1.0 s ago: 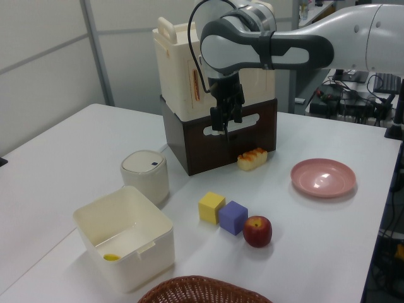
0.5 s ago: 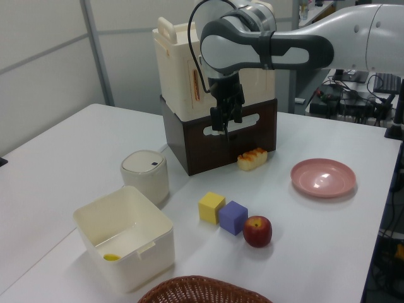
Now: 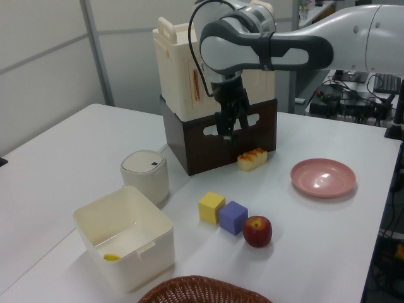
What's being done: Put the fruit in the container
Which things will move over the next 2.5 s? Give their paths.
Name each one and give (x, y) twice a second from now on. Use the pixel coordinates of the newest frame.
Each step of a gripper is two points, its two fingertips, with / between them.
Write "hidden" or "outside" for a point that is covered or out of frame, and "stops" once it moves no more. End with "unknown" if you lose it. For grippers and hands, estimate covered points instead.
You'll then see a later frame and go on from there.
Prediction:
red apple: (258, 231) (258, 231) (258, 231) (256, 235) (221, 205) (156, 186)
gripper: (245, 129)/(232, 146) (252, 173)/(243, 191) (262, 212)/(254, 232) (263, 226)/(256, 244) (236, 197)/(227, 215) (167, 177)/(147, 191)

